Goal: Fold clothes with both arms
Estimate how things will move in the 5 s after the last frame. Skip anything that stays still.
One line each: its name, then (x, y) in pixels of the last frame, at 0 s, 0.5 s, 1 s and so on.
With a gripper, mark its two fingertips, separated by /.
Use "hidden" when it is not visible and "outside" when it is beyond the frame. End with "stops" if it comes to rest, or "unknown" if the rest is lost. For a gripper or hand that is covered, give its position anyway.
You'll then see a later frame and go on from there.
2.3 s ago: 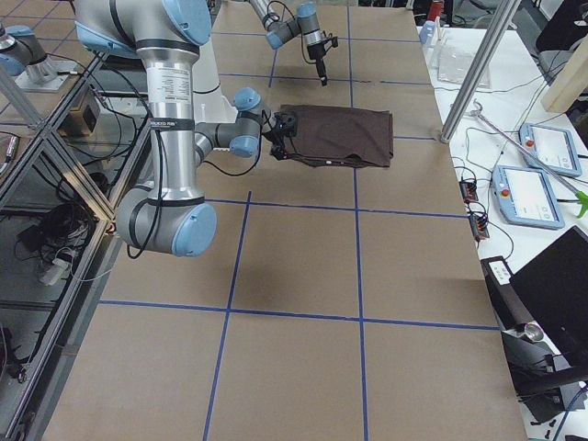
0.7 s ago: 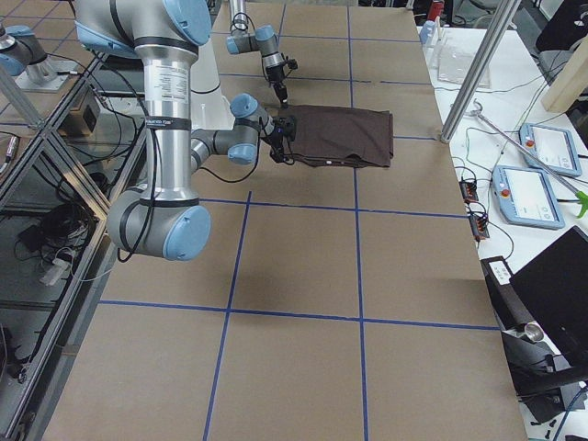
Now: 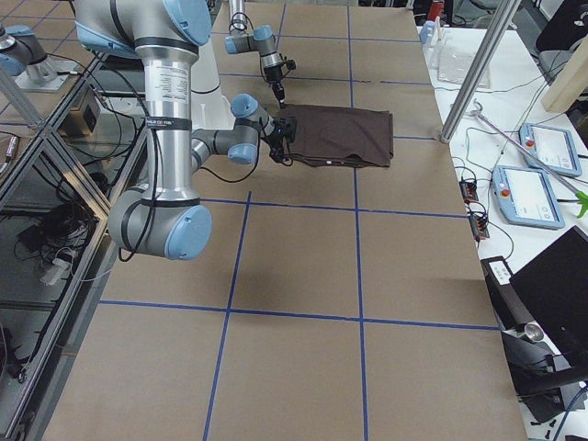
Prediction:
robot's left gripper: (283, 109)/(283, 109) (282, 110)/(282, 110) (282, 110)/(282, 110) (282, 108)/(282, 108) (282, 107)/(282, 107) (281, 107)/(281, 107) (281, 107)/(281, 107) (281, 107)/(281, 107) (281, 107)/(281, 107) (276, 95)/(276, 95) (268, 72)/(268, 72)
robot's right gripper: (290, 139)/(287, 160) (294, 129)/(287, 145) (290, 136)/(282, 148) (289, 140)/(282, 151) (286, 143)/(279, 154) (286, 145)/(279, 155) (285, 145)/(278, 154) (283, 148)/(280, 152) (284, 147)/(283, 148) (286, 132)/(285, 133) (271, 113)/(270, 114)

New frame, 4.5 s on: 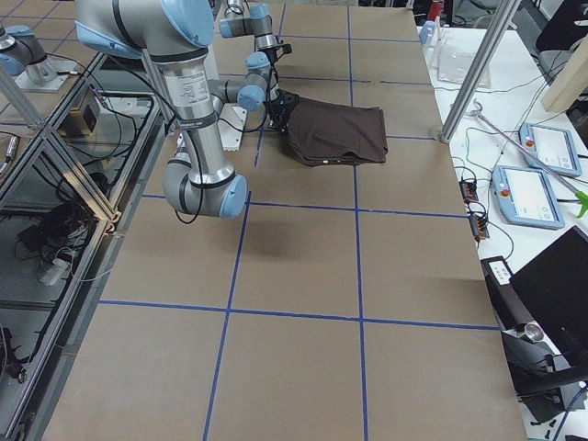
dark brown shirt: (333, 131) (328, 130) (323, 129) (320, 129) (323, 131) (325, 132) stops
robot's left gripper: (276, 96)/(276, 96) (268, 72)/(268, 72) (280, 72)/(280, 72) (311, 79)/(311, 79) (335, 89)/(335, 89) (343, 103)/(344, 103) (343, 100)/(344, 104) (344, 89)/(344, 97) (344, 88)/(344, 96) (344, 88)/(344, 97) (342, 93)/(343, 102)
robot's right gripper: (286, 134)/(286, 135) (271, 113)/(270, 114) (279, 115)/(279, 116) (304, 117)/(304, 118) (324, 127)/(324, 128) (331, 137)/(330, 138) (334, 133)/(330, 140) (329, 120)/(322, 135) (332, 133)/(328, 146) (352, 148)/(348, 160) (379, 142)/(375, 155)

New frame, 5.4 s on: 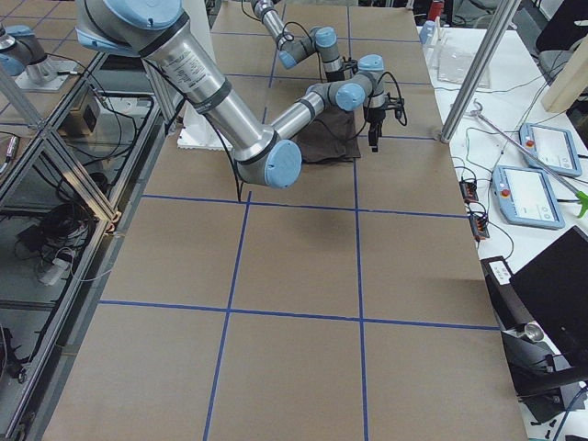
robot's left gripper: (342, 101)/(343, 110) (347, 100)/(348, 111) (362, 80)/(361, 93) (367, 63)/(364, 74) (360, 15)/(354, 26) (340, 3)/(337, 11) (324, 3)/(321, 10) (318, 0)/(315, 8) outside/(315, 7) stops
robot's right gripper: (379, 138)/(375, 152) (377, 141)/(373, 155) (376, 146)/(372, 161) (370, 147)/(369, 164) (357, 176)/(361, 197) (320, 252)/(322, 280) (280, 288)/(273, 320) (282, 282)/(274, 314) (287, 277)/(280, 310) stops

